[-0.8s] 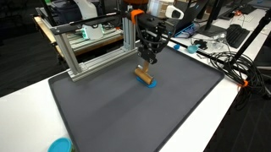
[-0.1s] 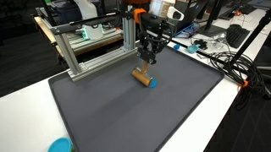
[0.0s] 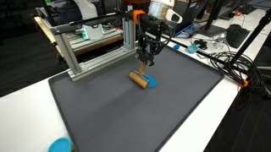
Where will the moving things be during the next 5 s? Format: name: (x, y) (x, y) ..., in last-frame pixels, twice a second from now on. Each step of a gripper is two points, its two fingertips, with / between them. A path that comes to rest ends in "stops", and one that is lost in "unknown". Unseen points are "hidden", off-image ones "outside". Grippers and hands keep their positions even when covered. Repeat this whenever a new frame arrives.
wooden roller: (140, 77) (147, 72) (151, 69) (146, 70) (143, 71) (143, 70) (142, 71) (141, 73) (138, 76) (143, 70) (147, 52)
gripper: (149, 61)/(142, 57) (149, 60)/(142, 56) (160, 49)/(152, 46) (149, 56)/(141, 53) (147, 56)/(140, 54) (148, 55)/(141, 52) (149, 56)/(141, 53) (146, 59)/(138, 56) (143, 63)/(135, 59) (150, 50)/(142, 47) (151, 23)/(143, 20)

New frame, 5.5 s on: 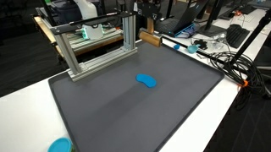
wooden roller: (150, 35) (144, 36) (136, 32) (133, 34) (132, 32) (131, 31) (125, 33) (118, 31) (120, 26) (118, 27) (116, 28)
gripper: (153, 14)/(145, 11) (146, 14)/(142, 10) (136, 9)/(136, 5) (134, 12)/(136, 8) (131, 11)/(136, 7) (128, 10)/(135, 7) (122, 14)/(129, 12) (111, 12)/(119, 10) (115, 7)/(123, 5) (114, 7)/(122, 6) (112, 10)/(119, 8)

